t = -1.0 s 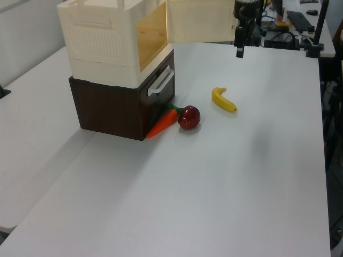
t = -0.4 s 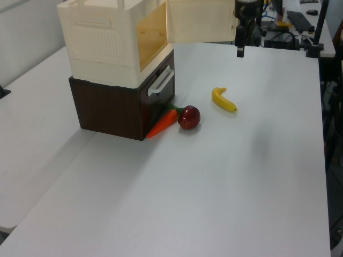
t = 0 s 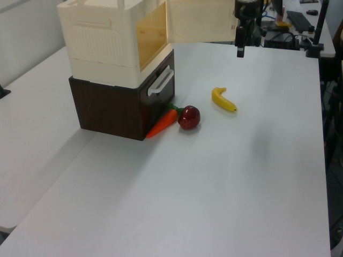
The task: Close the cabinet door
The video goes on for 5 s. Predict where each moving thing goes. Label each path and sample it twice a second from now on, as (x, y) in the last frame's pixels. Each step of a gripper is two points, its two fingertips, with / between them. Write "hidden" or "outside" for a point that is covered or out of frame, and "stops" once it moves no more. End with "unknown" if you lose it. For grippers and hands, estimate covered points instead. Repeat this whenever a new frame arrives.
cream cabinet door: (203, 20) (203, 20) (203, 20) (203, 20) (203, 20) (203, 20) (203, 22) (200, 26) (185, 32) (158, 35) (153, 35)
gripper: (247, 47)/(241, 57) (245, 53)/(243, 57) (244, 52)/(244, 53) (239, 21)/(239, 21) outside outside outside (204, 7)/(204, 7) (182, 18)/(182, 18) (155, 16)/(155, 16) (154, 18)/(154, 18)

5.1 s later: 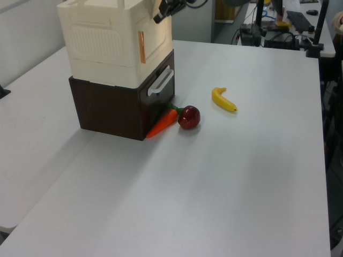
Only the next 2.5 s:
gripper: (155, 22)/(155, 22) (198, 55)/(198, 55) (241, 57)/(241, 57) (248, 49)/(245, 55) (250, 41)/(245, 52) (251, 38)/(246, 49)

